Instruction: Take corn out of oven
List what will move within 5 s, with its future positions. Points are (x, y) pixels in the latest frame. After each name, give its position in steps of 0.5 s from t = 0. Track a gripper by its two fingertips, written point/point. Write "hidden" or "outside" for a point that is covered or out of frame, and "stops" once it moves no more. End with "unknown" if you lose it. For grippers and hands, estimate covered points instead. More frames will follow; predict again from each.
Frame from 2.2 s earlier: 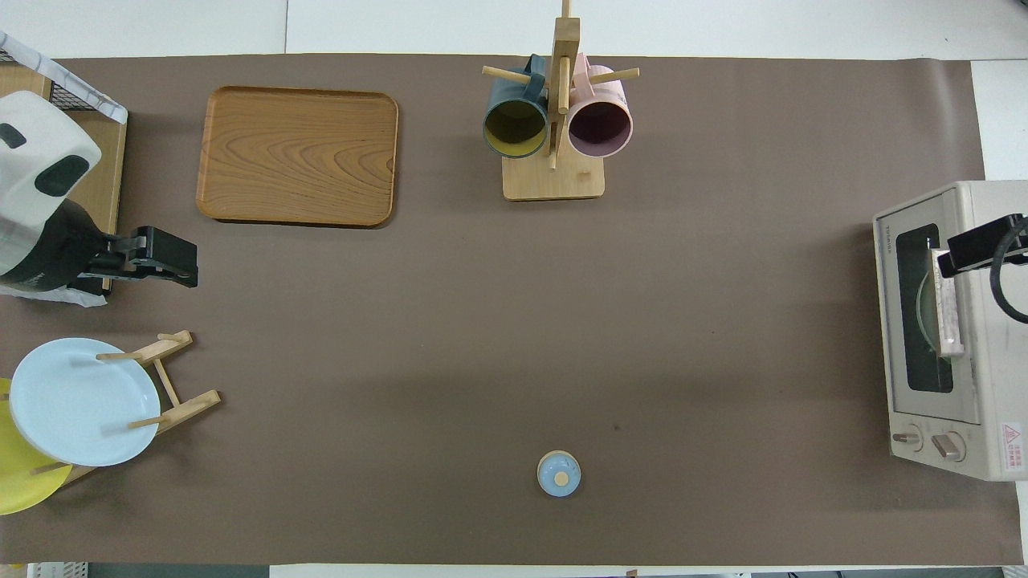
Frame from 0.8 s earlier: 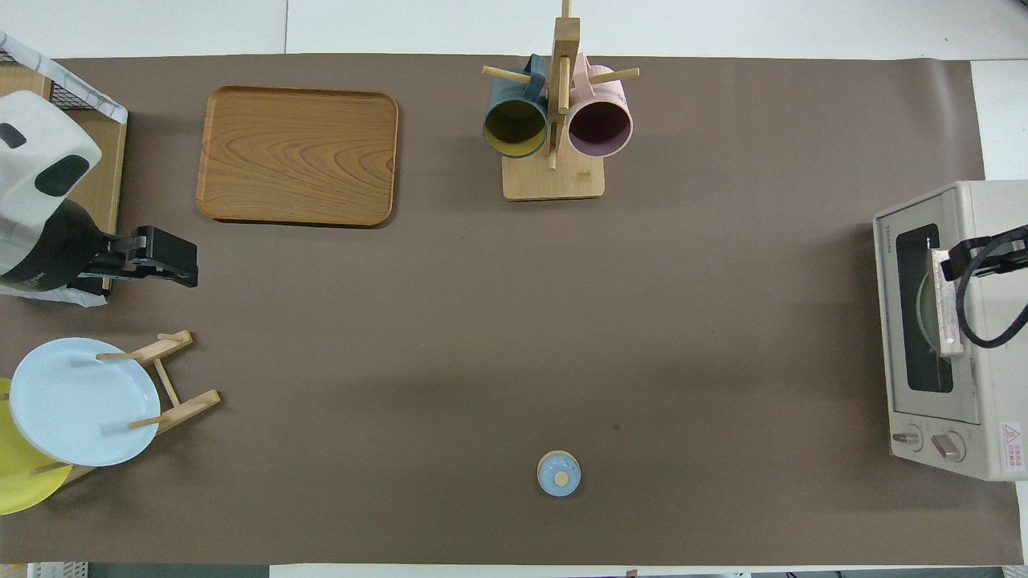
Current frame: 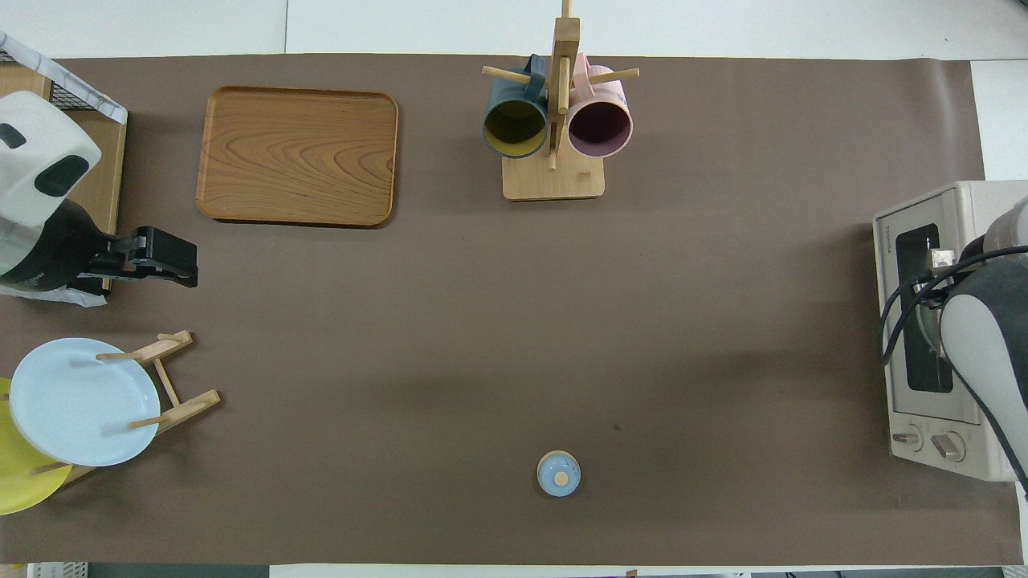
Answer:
toaster oven door: (927, 305) (927, 305) (921, 305) (892, 307) (851, 310) (841, 312) stops
light green plate: (967, 311) (967, 311) (967, 311) hidden hidden hidden hidden (967, 311) hidden (919, 306) (913, 306)
yellow corn cob: hidden hidden hidden hidden hidden hidden hidden (946, 320) hidden (904, 310) (905, 312)
robot's right gripper: (939, 297)/(938, 297) (952, 314)/(951, 314) (947, 312)/(947, 312) (881, 312)/(881, 312) (797, 306)/(796, 306) (785, 308)/(784, 308) (774, 311)/(773, 311) (764, 303)/(749, 306) (864, 312)/(827, 314) (871, 319)/(836, 325) (874, 329)/(855, 334)

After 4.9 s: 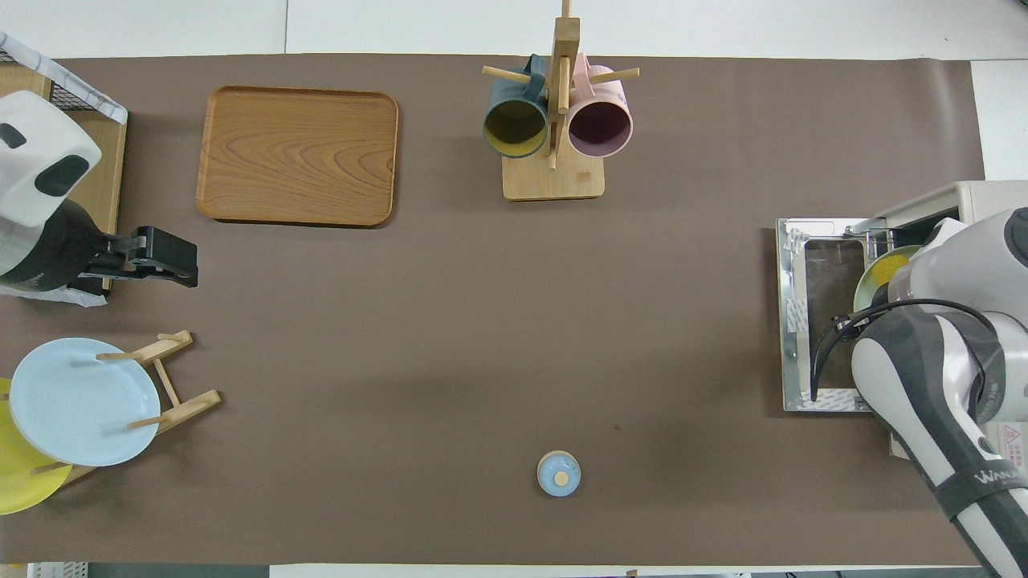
light green plate: (912, 305) (916, 308) hidden (657, 328) (583, 361) (570, 366) stops
yellow corn cob: (904, 311) (908, 315) hidden (670, 333) (601, 366) hidden (570, 366) stops
robot's left gripper: (187, 273)/(97, 282) (187, 273)/(97, 282) (187, 273)/(97, 282) (187, 273)/(97, 282) (187, 273)/(97, 282) (187, 273)/(97, 282) (200, 273)/(110, 281) (315, 275)/(233, 283) (492, 296)/(422, 307) (587, 326)/(528, 341) (583, 328)/(529, 344)
robot's right gripper: (873, 327)/(852, 332) (864, 328)/(862, 328) (743, 327)/(741, 327) (560, 344)/(558, 344) (521, 361)/(518, 360) (575, 326)/(549, 326) (687, 309)/(687, 309) (745, 312)/(745, 312) (766, 315)/(765, 315) (777, 317)/(776, 317) (785, 315)/(784, 315)

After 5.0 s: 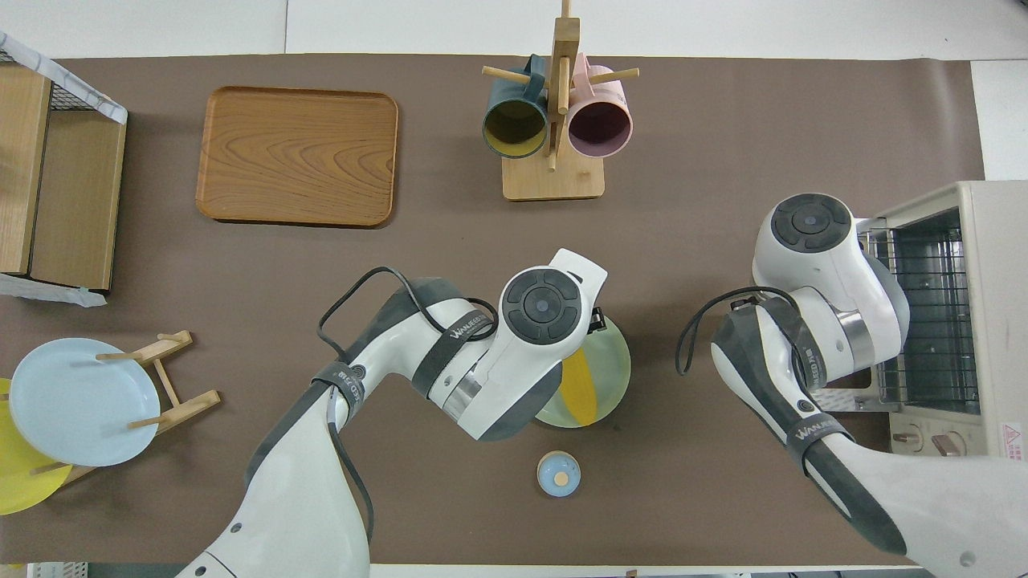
toaster oven door: (835, 315) (906, 307) (927, 305) stops
yellow corn cob: (570, 366) (568, 363) (532, 314) (389, 217) (313, 167) (299, 148) (307, 154) stops
robot's left gripper: (584, 329)/(530, 346) (574, 335)/(542, 344) (536, 284)/(505, 293) (360, 167)/(326, 174) (321, 129)/(289, 132) (310, 118)/(279, 119) (319, 131)/(289, 131) (325, 126)/(271, 126) (264, 123)/(197, 129) (188, 207)/(100, 215) (171, 300)/(77, 311)
robot's right gripper: (788, 315)/(787, 315) (915, 305)/(914, 306) (967, 313)/(964, 314) outside/(980, 315) outside/(965, 311) outside/(965, 285) outside/(943, 270) outside/(957, 285) stops

